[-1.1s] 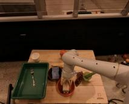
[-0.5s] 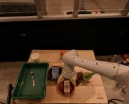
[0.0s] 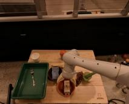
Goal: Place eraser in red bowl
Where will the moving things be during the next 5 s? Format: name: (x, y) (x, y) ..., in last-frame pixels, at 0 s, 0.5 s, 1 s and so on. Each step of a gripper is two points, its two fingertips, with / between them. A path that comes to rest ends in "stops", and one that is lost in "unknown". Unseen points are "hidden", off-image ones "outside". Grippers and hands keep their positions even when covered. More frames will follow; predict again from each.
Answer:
robot's right gripper: (74, 86)/(59, 85) (74, 84)/(59, 83) (74, 82)/(59, 81) (75, 82)/(59, 80) stops

